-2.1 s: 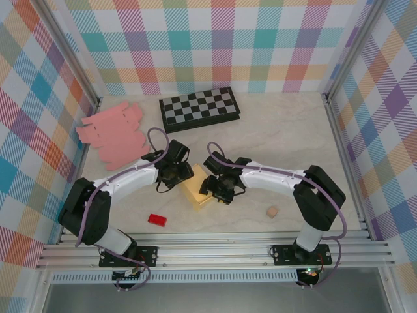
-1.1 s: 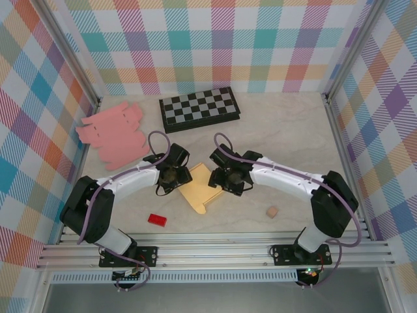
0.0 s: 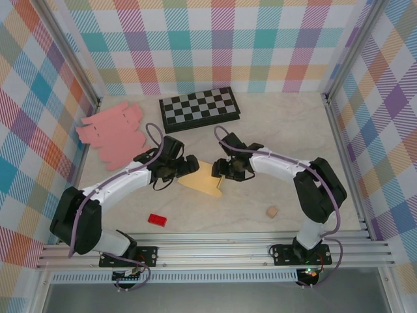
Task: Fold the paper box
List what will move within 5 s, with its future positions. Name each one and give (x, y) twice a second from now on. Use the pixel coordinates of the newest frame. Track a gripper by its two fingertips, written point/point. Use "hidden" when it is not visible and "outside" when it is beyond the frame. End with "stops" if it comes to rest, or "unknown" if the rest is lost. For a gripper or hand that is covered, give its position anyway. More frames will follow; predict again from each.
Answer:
robot's left gripper: (175, 173)/(194, 166) (178, 174)/(198, 164) (182, 184)/(202, 175) (184, 183)/(204, 175) (185, 182)/(205, 175) (187, 182)/(207, 174) stops
robot's right gripper: (216, 175)/(229, 177) (218, 175)/(230, 176) (217, 175)/(229, 175) (218, 174)/(230, 174) (219, 173)/(231, 171) (221, 170)/(234, 168) (226, 175)/(238, 179) (217, 185)/(227, 189) (215, 184)/(226, 189) stops

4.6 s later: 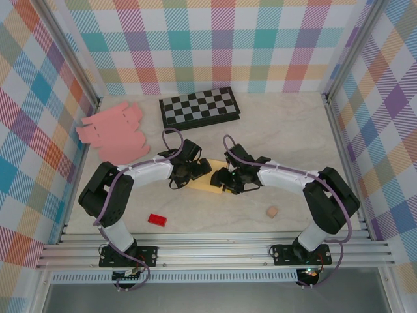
robot's right gripper: (212, 185)/(222, 189) (215, 187)/(223, 189) (218, 189)/(223, 190) (219, 188)/(224, 189) (220, 188)/(224, 189) (223, 186)/(228, 186) (223, 186)/(228, 187) (224, 186)/(229, 187) (224, 181)/(229, 182) (228, 182)/(231, 183) (228, 181)/(229, 181)

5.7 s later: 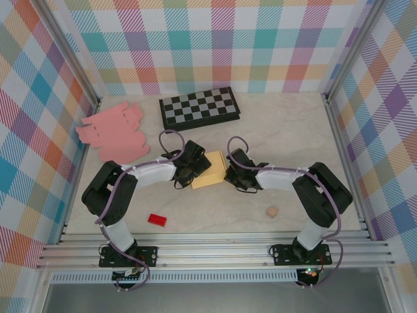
robot's left gripper: (189, 179)/(206, 167) (190, 181)/(208, 169) (182, 161)/(202, 153) (193, 156)/(210, 152) (193, 166)/(209, 160) (187, 170)/(204, 162) (185, 175)/(201, 165) (186, 178)/(203, 168) stops
robot's right gripper: (229, 176)/(231, 178) (237, 174)/(240, 175) (230, 183)/(233, 184) (220, 186)/(223, 187) (223, 170)/(225, 171) (222, 171)/(225, 172) (222, 186)/(222, 186) (214, 190)/(214, 191) (211, 190)/(211, 190) stops

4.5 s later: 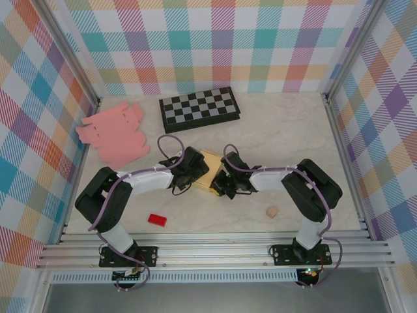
yellow paper box: (208, 171) (207, 171) (209, 174) (210, 174) (210, 175) (211, 176) (213, 177) stops
robot's left gripper: (188, 181)/(204, 170) (187, 181)/(204, 170) (186, 180)/(204, 171) (193, 150)/(210, 144) (202, 157)/(218, 152) (208, 160)/(224, 156) (213, 153)/(229, 149) (210, 161)/(226, 156) (195, 163)/(211, 156) (197, 179)/(214, 173) (197, 186)/(213, 178)
robot's right gripper: (210, 190)/(210, 190) (210, 191)/(210, 191) (218, 188)/(218, 188) (238, 170)/(238, 170) (232, 171)/(233, 171) (229, 170)/(230, 170) (230, 169)/(230, 169) (233, 169)/(234, 170) (240, 177)/(240, 177) (226, 194)/(227, 194) (222, 196)/(222, 196)

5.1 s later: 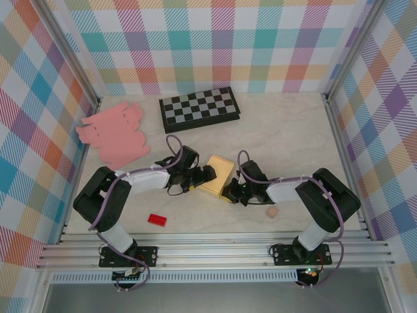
yellow paper box: (216, 175) (216, 175) (217, 174) (217, 173) (218, 173) (220, 173) (220, 173) (222, 172) (234, 161) (252, 143) (258, 134)
robot's left gripper: (197, 186)/(214, 178) (198, 186)/(214, 177) (197, 186)/(214, 176) (197, 181)/(215, 173) (188, 176)/(206, 168) (191, 186)/(208, 175) (200, 186)/(214, 175) (203, 182)/(217, 172) (213, 168)/(227, 160) (236, 139)/(249, 132) (247, 134)/(260, 128)
robot's right gripper: (221, 196)/(221, 196) (219, 194)/(219, 194) (218, 195)/(218, 196) (219, 193)/(219, 193) (234, 190)/(238, 193) (229, 153)/(243, 152) (223, 161)/(235, 159) (224, 163)/(234, 161) (236, 151)/(245, 151) (259, 135)/(269, 138) (271, 133)/(281, 136)

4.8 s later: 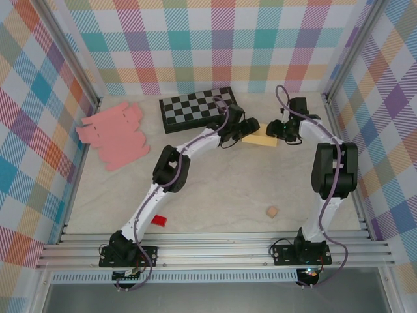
yellow paper box: (260, 134) (256, 135) (252, 135) stops
pink flat paper box blank: (115, 134) (115, 134) (115, 134) (115, 134) (118, 139) (141, 155) (157, 164) (162, 166) (162, 166) (164, 163) (177, 150)
robot's left gripper: (246, 133)/(258, 127) (242, 137)/(258, 131) (204, 130)/(223, 126) (126, 129)/(144, 118) (125, 154)/(139, 143) (155, 176)/(172, 167) (191, 182)/(210, 181) (149, 167)/(166, 156) (130, 192)/(141, 176) (130, 186)/(136, 176) (135, 163)/(135, 163)
robot's right gripper: (268, 132)/(278, 135) (275, 130)/(286, 133) (283, 119)/(296, 124) (252, 133)/(266, 132) (236, 144)/(250, 141) (236, 144)/(250, 142) (243, 146)/(260, 144) (239, 149)/(255, 147) (225, 157)/(239, 153) (222, 158)/(236, 154) (216, 150)/(230, 144)

